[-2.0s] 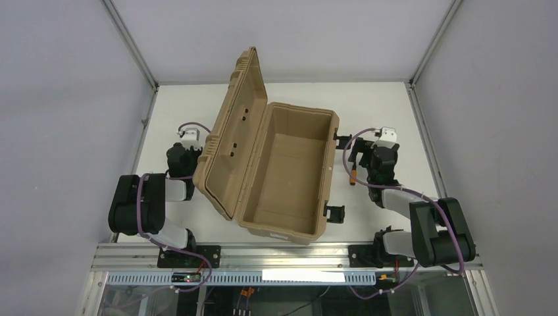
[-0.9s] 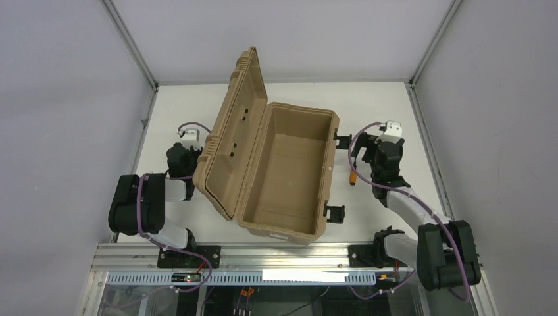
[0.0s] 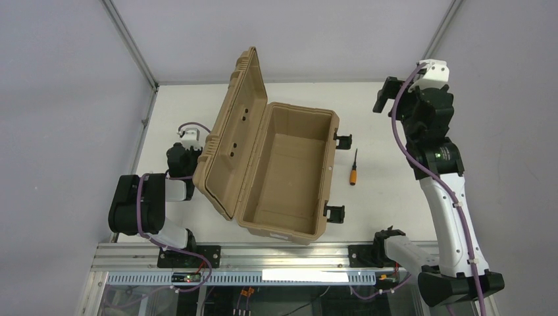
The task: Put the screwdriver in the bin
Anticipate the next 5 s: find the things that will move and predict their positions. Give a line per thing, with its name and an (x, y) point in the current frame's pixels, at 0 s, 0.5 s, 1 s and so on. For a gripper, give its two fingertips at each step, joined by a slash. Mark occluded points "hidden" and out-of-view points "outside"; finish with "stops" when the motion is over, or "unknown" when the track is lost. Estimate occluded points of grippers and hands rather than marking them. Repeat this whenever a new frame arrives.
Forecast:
orange-handled screwdriver: (354, 168) (354, 168) (354, 168) (354, 168) (354, 168) (355, 168) (358, 164) (373, 132) (386, 98) (354, 101) (310, 109)
right gripper: (376, 111)/(392, 117) (384, 98)/(402, 104) (372, 104)/(392, 109) (359, 129)/(376, 134) (353, 154)/(368, 158) (349, 170)/(361, 173) (354, 168)/(359, 170) (367, 140)/(374, 143) (378, 109)/(385, 112) (348, 113)/(355, 115) (305, 121)/(312, 122)

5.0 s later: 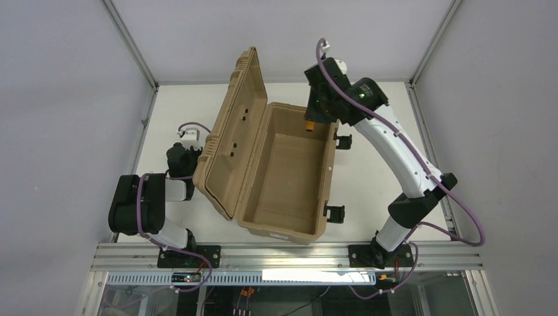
orange-handled screwdriver: (312, 107) (288, 126) (285, 155) (286, 173) (280, 171) (275, 170) stops
right gripper: (307, 119)/(315, 120) (283, 138)/(290, 139) (282, 164)/(289, 165) (282, 181)/(289, 181) (272, 177)/(289, 180) (268, 164)/(286, 168) (266, 142)/(285, 146) (280, 120)/(299, 123) (313, 119)/(332, 121) (352, 119)/(372, 122) (369, 116)/(388, 120)

